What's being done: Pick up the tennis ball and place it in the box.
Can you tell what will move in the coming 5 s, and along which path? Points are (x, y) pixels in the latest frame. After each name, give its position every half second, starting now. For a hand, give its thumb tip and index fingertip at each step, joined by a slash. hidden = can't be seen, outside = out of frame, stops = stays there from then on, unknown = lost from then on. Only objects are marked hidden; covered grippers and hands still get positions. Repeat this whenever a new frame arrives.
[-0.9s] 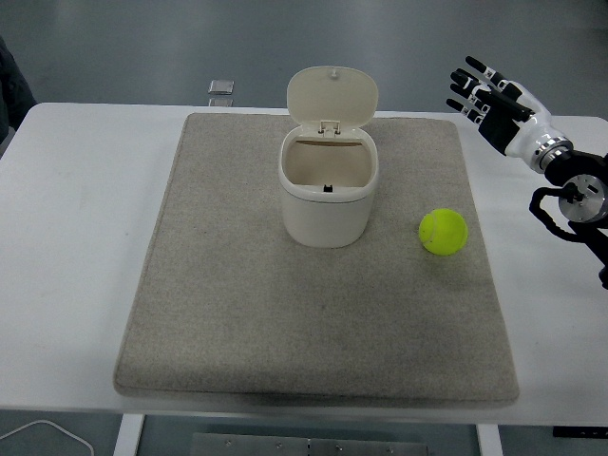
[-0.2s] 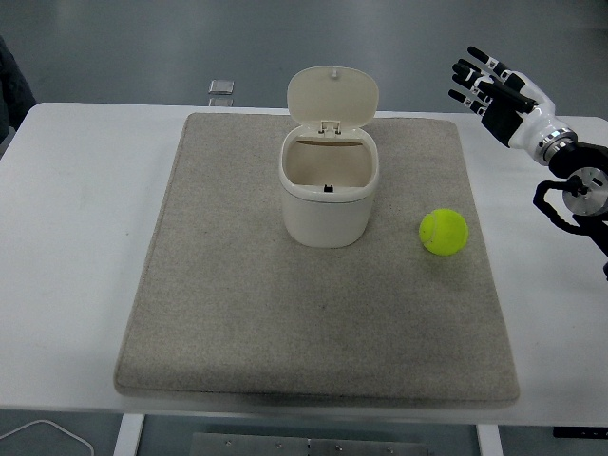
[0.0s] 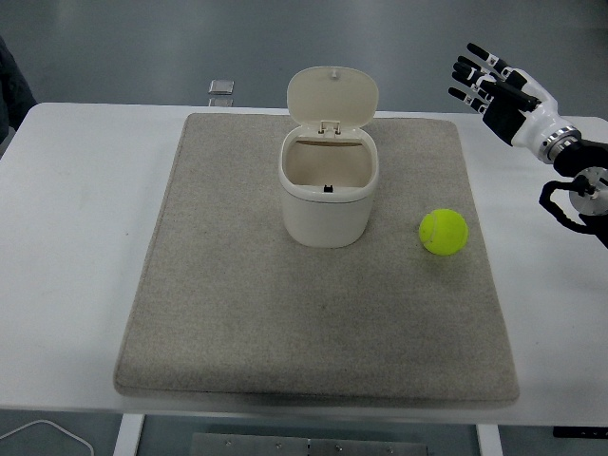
yellow tennis ball: (443, 232) (443, 232) (443, 232) (443, 232) (443, 232) (443, 232) (443, 232) (443, 235) (451, 215) (444, 168) (411, 144)
black and white robot hand: (455, 66)/(468, 46) (459, 84)/(471, 47) (467, 123)/(467, 72) (454, 194)/(436, 134) (456, 228)/(430, 169) (451, 248)/(423, 189) (443, 253)/(418, 203) (440, 254)/(419, 216) (446, 232)/(428, 197) (440, 184)/(421, 147) (407, 159)/(387, 121)

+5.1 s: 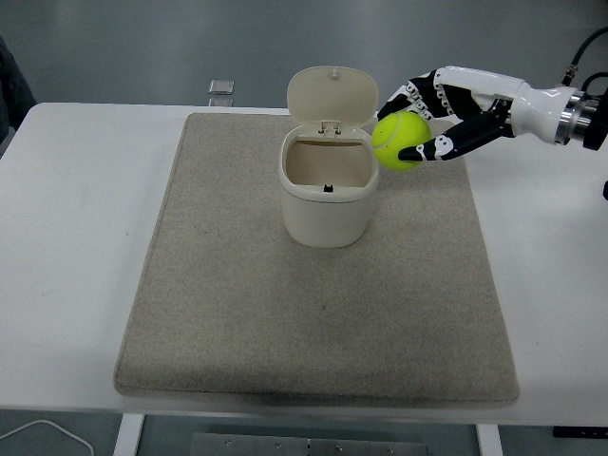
yellow tennis ball: (402, 141) (376, 133) (355, 135) (347, 139) (337, 148) (339, 161) (342, 182) (337, 182) stops
black and white robot hand: (398, 156)/(378, 117) (371, 147)/(354, 107) (350, 149)/(333, 108) (342, 153)/(323, 106) (333, 160)/(312, 107) (334, 167)/(312, 112) (344, 169)/(318, 112) (385, 174)/(350, 114) (445, 155)/(420, 103) (462, 90)/(463, 57) (466, 70)/(479, 51)

